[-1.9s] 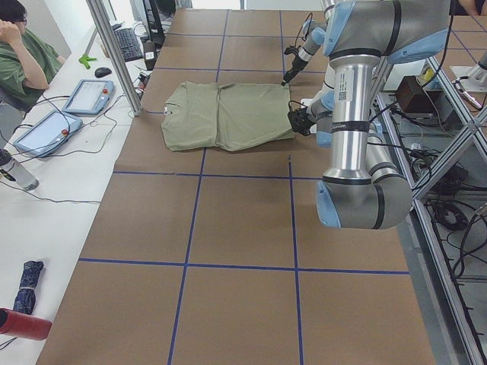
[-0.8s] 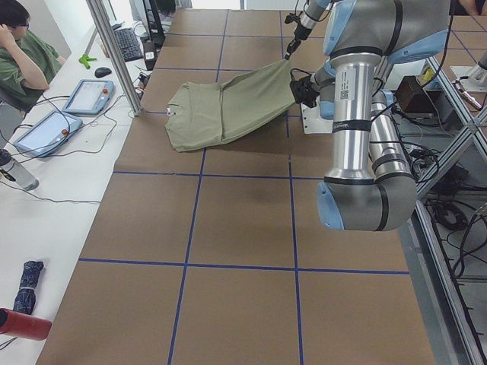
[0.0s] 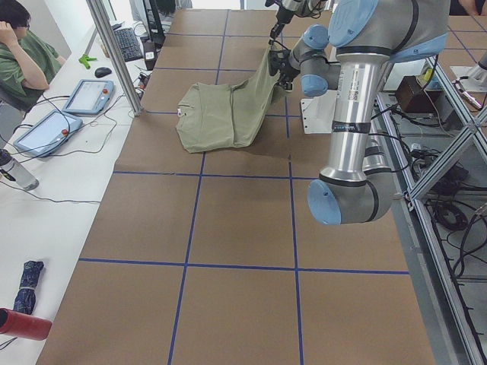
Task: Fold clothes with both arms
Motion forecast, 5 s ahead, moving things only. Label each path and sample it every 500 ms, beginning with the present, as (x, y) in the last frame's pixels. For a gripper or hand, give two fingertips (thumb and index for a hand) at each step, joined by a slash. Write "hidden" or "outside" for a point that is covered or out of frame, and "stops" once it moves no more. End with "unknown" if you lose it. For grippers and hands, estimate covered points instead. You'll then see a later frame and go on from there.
olive green shirt: (226, 113) (220, 115) (215, 116) stops
robot's left gripper: (271, 87)/(271, 87) (237, 98)/(237, 98) (216, 107)/(216, 106) (199, 126)/(199, 125) (187, 136)/(187, 136) (182, 138)/(182, 138) (183, 139)/(186, 131) (205, 142)/(209, 127) (227, 149)/(228, 135) (237, 151)/(236, 138) (240, 150)/(239, 140)
robot's right gripper: (264, 45)/(265, 45) (244, 52)/(244, 51) (223, 55)/(224, 55) (202, 67)/(203, 67) (195, 72)/(195, 72) (194, 73)/(195, 73) (192, 78)/(197, 73) (196, 74)/(203, 66) stops

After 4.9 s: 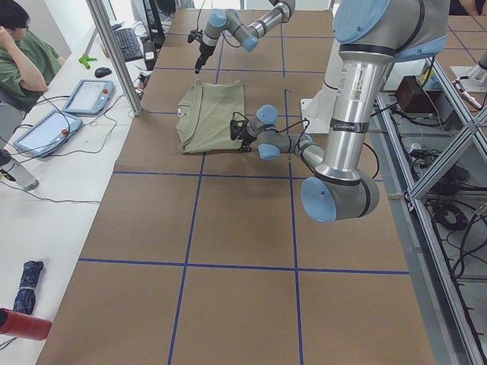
olive green shirt: (212, 117) (212, 117) (207, 125) (197, 134) (186, 143) (184, 145) stops
hand on the left: (3, 30)/(0, 27) (3, 30)/(0, 27) (3, 30)/(0, 27) (3, 31)/(0, 28) (3, 32)/(0, 29) (4, 32)/(3, 29) (5, 32)/(6, 30) (5, 33)/(9, 31) (5, 35)/(11, 33) (5, 37)/(12, 36) (5, 40)/(13, 39)
robot's left gripper: (240, 151)/(239, 139) (239, 146)/(239, 145) (220, 156)/(220, 156) (172, 172)/(172, 172) (141, 172)/(141, 172) (135, 170)/(143, 161) (144, 168)/(155, 154) stops
robot's right gripper: (197, 73)/(203, 65) (197, 73)/(203, 65) (197, 73)/(203, 65) (198, 74)/(204, 66) (199, 75)/(205, 67) (201, 83)/(209, 76) (199, 103)/(210, 98) (208, 113)/(215, 109) (213, 116)/(219, 112) (215, 117)/(220, 114) (217, 115)/(218, 115)

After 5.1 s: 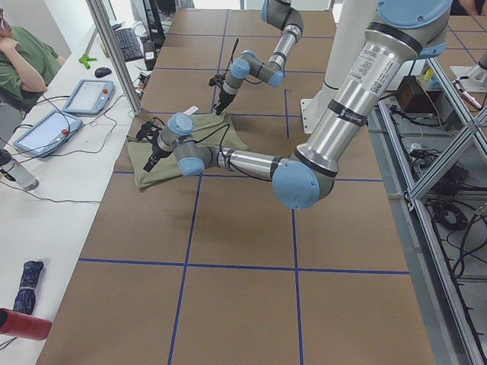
olive green shirt: (183, 147) (200, 137) (218, 128) (231, 121) stops
hand on the left: (5, 40)/(13, 40) (5, 41)/(13, 40) (5, 41)/(13, 41) (5, 42)/(13, 42) (5, 44)/(12, 43) (6, 45)/(14, 44) (33, 59)/(39, 62) (45, 65)/(51, 70) (50, 68)/(56, 74) (55, 71)/(61, 78) (58, 76)/(64, 83)
robot's right gripper: (218, 114)/(218, 114) (231, 103)/(231, 102) (263, 92)/(263, 92) (270, 93)/(271, 93) (260, 94)/(261, 85) (244, 106)/(245, 94) (239, 113)/(238, 100) (239, 112)/(238, 102) (239, 111)/(238, 104) (239, 109)/(238, 105) (239, 105)/(239, 105)

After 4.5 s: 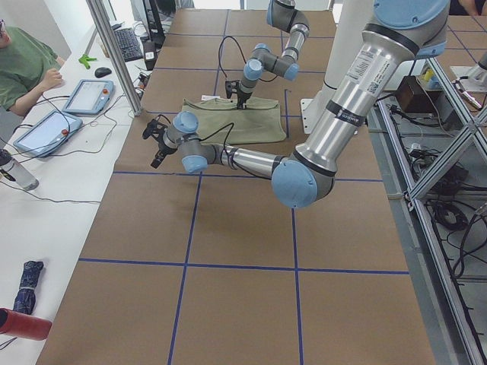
hand on the left: (56, 71)/(62, 78) (58, 77)/(64, 83) (61, 82)/(67, 88) (62, 85)/(68, 91) (60, 82)/(65, 88) (57, 79)/(62, 84) (56, 77)/(61, 82) (59, 79)/(64, 84) (61, 81)/(68, 86) stops
robot's left gripper: (154, 165)/(164, 150) (154, 165)/(164, 149) (154, 164)/(163, 149) (155, 166)/(165, 151) (155, 166)/(166, 151) (158, 167)/(168, 152) (159, 167)/(169, 152) (160, 164)/(170, 148) (190, 154)/(197, 137) (236, 146)/(237, 127) (267, 145)/(262, 127)
robot's right gripper: (239, 109)/(238, 106) (239, 105)/(239, 104) (241, 96)/(240, 95) (240, 99)/(239, 87) (254, 103)/(253, 90) (261, 103)/(261, 90) (262, 94)/(261, 81) (260, 86)/(258, 73) (258, 81)/(257, 71) (256, 74)/(259, 70) (255, 73)/(260, 71)

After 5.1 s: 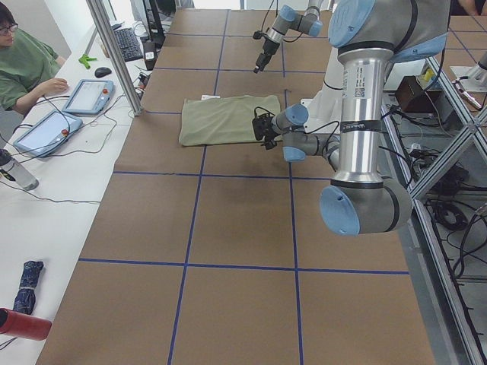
hand on the left: (62, 81)/(69, 88) (62, 81)/(69, 87) (62, 80)/(69, 87) (62, 80)/(69, 87) (62, 80)/(69, 87) (62, 80)/(69, 87) (59, 78)/(65, 83) (55, 76)/(60, 79) (57, 78)/(62, 81) (60, 80)/(67, 85) (61, 80)/(68, 86)
robot's left gripper: (270, 144)/(264, 127) (283, 141)/(275, 125) (285, 140)/(277, 126) (285, 140)/(277, 126) (284, 140)/(277, 128) (280, 134)/(279, 133) stops
robot's right gripper: (255, 73)/(260, 72) (255, 74)/(261, 72) (256, 75)/(261, 73) (256, 75)/(261, 73) (256, 75)/(262, 73) (258, 77)/(263, 75) (268, 87)/(275, 84) (274, 97)/(281, 93) (273, 101)/(280, 97) (271, 105)/(278, 101) (270, 106)/(277, 102)

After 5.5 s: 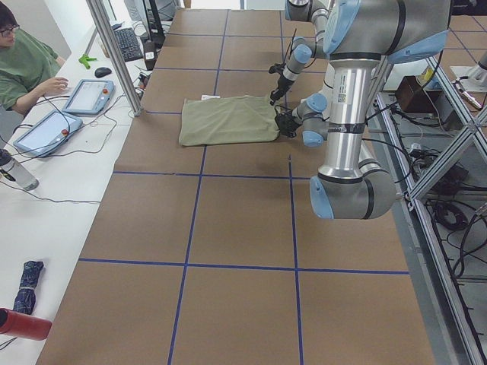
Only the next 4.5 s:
olive green shirt: (230, 120) (236, 117) (243, 113) (247, 115) (251, 118) (251, 120) (248, 122) (246, 124) (244, 125) (242, 123)
robot's left gripper: (279, 132)/(278, 131) (279, 131)/(279, 130) (286, 101)/(286, 101) (292, 89)/(292, 88) (271, 101)/(271, 100) (248, 115)/(247, 114) (237, 123)/(237, 122) (231, 126)/(231, 125) (231, 129)/(230, 121) (229, 129)/(230, 113)
robot's right gripper: (271, 105)/(273, 103) (271, 103)/(271, 103) (275, 83)/(276, 83) (282, 68)/(282, 68) (260, 82)/(261, 82) (244, 90)/(245, 90) (231, 98)/(232, 98) (226, 98)/(227, 98) (222, 101)/(226, 98) (229, 99)/(237, 92)

